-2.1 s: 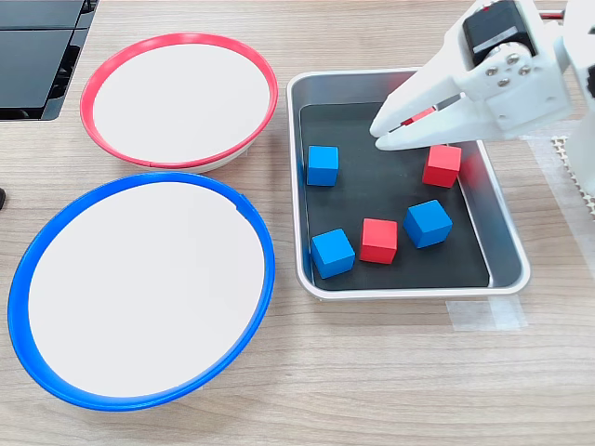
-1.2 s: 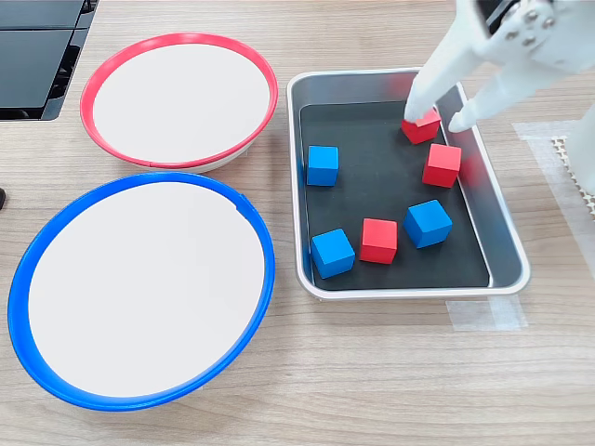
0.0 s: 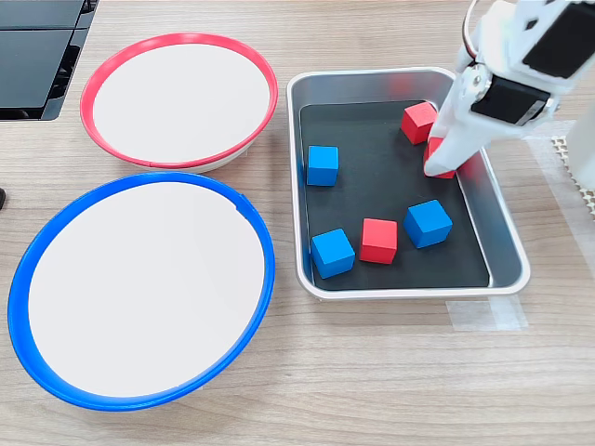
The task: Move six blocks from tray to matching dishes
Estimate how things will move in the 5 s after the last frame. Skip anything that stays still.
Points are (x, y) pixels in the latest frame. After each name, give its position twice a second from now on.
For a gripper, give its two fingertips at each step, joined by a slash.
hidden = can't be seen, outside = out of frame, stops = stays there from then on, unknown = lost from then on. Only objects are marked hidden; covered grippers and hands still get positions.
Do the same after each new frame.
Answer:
red cube: (441, 158) (249, 112) (175, 118) (181, 125) (182, 126) (182, 126) (164, 123) stops
red cube: (420, 123) (420, 123) (420, 123) (420, 123) (401, 122) (246, 88) (198, 112) (195, 120) stops
blue cube: (323, 165) (323, 165) (323, 165) (323, 165) (323, 165) (323, 165) (323, 165) (323, 165) (288, 171) (245, 178) (184, 207)
gripper: (429, 155)/(427, 166) (207, 66)/(205, 66) (288, 48)/(283, 49) (440, 107)/(412, 122) (417, 131)/(412, 134) (221, 63)/(213, 61) (317, 86)/(314, 86) (354, 145)/(329, 158) (337, 150)/(323, 171) (338, 158)/(337, 161) (180, 224)/(172, 225)

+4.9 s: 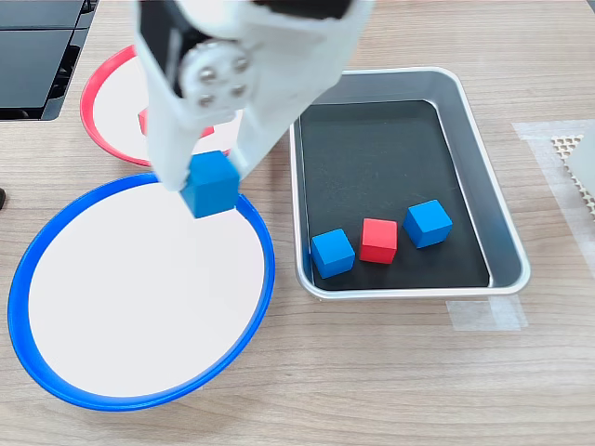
red cube: (378, 241) (378, 241) (378, 241) (378, 241) (378, 241) (379, 241) (387, 242) (407, 246) stops
blue cube: (210, 184) (110, 278) (132, 282) (132, 282) (132, 282) (132, 282) (132, 282) (132, 282) (127, 285) stops
blue cube: (333, 253) (333, 253) (333, 253) (333, 253) (333, 253) (337, 251) (318, 245) (195, 245) (167, 311) stops
gripper: (217, 191)/(215, 191) (266, 208)/(237, 223) (329, 179)/(317, 191) (343, 213)/(324, 235) (355, 225)/(337, 248) (349, 228)/(332, 251) (357, 235)/(355, 238) (185, 199)/(181, 200) (249, 196)/(245, 199) (391, 168)/(381, 189) (408, 217)/(421, 245)

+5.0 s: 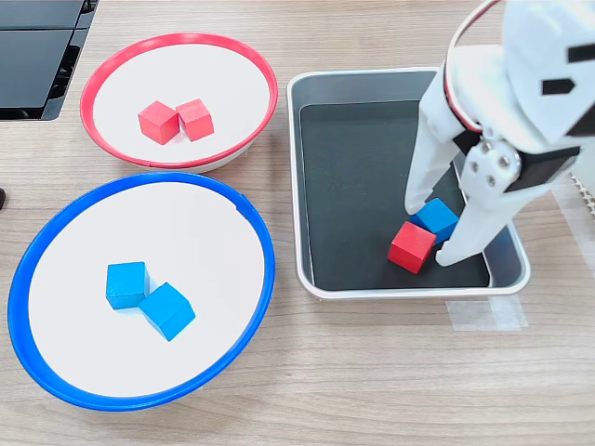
red cube: (411, 247) (404, 240) (337, 186) (186, 90) (184, 139) (184, 139) (184, 139) (184, 139) hidden (184, 139) (184, 139)
blue cube: (127, 285) (127, 285) (127, 285) (127, 285) (127, 285) (127, 285) (127, 285) (127, 285) (129, 284) (137, 277) (137, 277)
blue cube: (433, 223) (433, 223) (433, 223) (433, 223) (433, 223) (433, 223) (428, 220) (407, 207) (181, 223) (130, 314) (130, 314)
gripper: (408, 217)/(421, 245) (389, 229)/(403, 248) (334, 182)/(334, 184) (190, 86)/(173, 92) (324, 101)/(322, 102) (438, 186)/(410, 209) (430, 209)/(411, 226) (426, 213)/(423, 216) (156, 232)/(148, 233) (215, 91)/(212, 89) (341, 128)/(341, 128)

